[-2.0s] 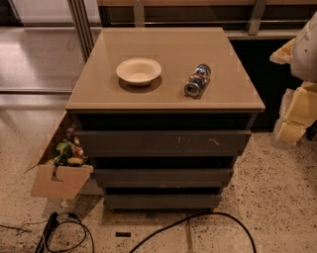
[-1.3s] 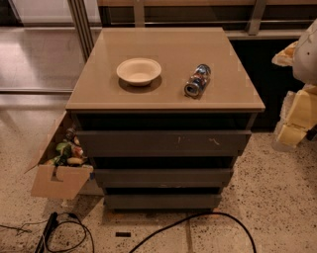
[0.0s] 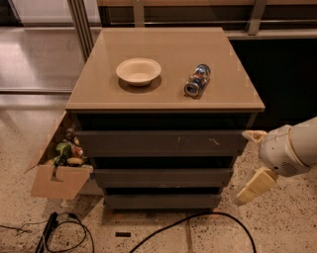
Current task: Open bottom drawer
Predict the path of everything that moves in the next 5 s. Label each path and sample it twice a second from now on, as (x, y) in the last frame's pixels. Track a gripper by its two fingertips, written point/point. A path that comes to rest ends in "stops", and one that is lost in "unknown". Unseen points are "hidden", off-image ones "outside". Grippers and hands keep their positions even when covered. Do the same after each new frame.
robot gripper: (243, 134)/(236, 202) (239, 136)/(232, 203) (228, 153)/(215, 212) (226, 165)/(210, 220) (223, 171)/(209, 224) (219, 174)/(206, 226) (213, 178)/(202, 230) (214, 189)/(202, 238) (212, 197)/(201, 242) (196, 196)/(184, 240) (189, 196)/(178, 241)

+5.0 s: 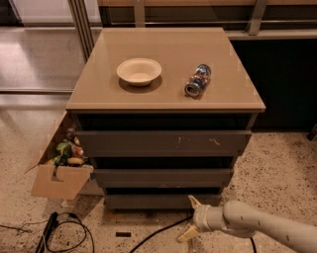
robot gripper: (189, 196)/(178, 241) (183, 196)/(170, 238) (179, 194)/(167, 235) (178, 192)/(165, 231) (178, 190)/(165, 226) (181, 189)/(166, 223) (181, 189)/(165, 221) (179, 188)/(162, 219) (177, 188)/(160, 215) (171, 190)/(163, 205) (167, 193)/(163, 203)

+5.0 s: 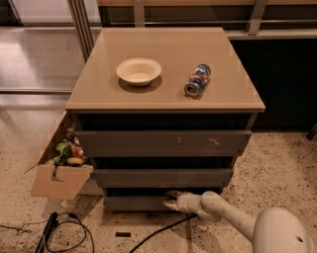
gray drawer: (162, 200) (162, 201) (162, 203) (162, 204) (162, 205) (163, 206) (163, 206) (163, 205) (163, 205) (163, 205) (163, 208)
robot gripper: (167, 193)/(163, 203) (166, 195)/(163, 203) (165, 198)/(162, 206) (165, 202)/(162, 209) (167, 203)/(164, 211) (167, 205)/(164, 213) (167, 205)/(164, 213) (170, 200)/(164, 216) (179, 191)/(164, 226) (174, 196)/(165, 218) (178, 210)/(172, 224)

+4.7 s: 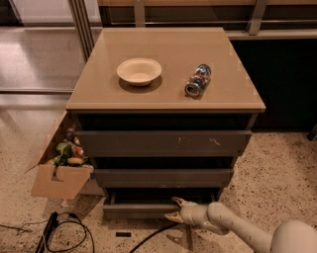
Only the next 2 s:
gray drawer: (163, 205) (163, 209) (163, 214) (163, 217) (163, 217)
robot gripper: (172, 198)/(165, 215) (180, 215)/(176, 228) (188, 233)/(186, 240) (192, 242)/(191, 247) (186, 236)/(185, 242)

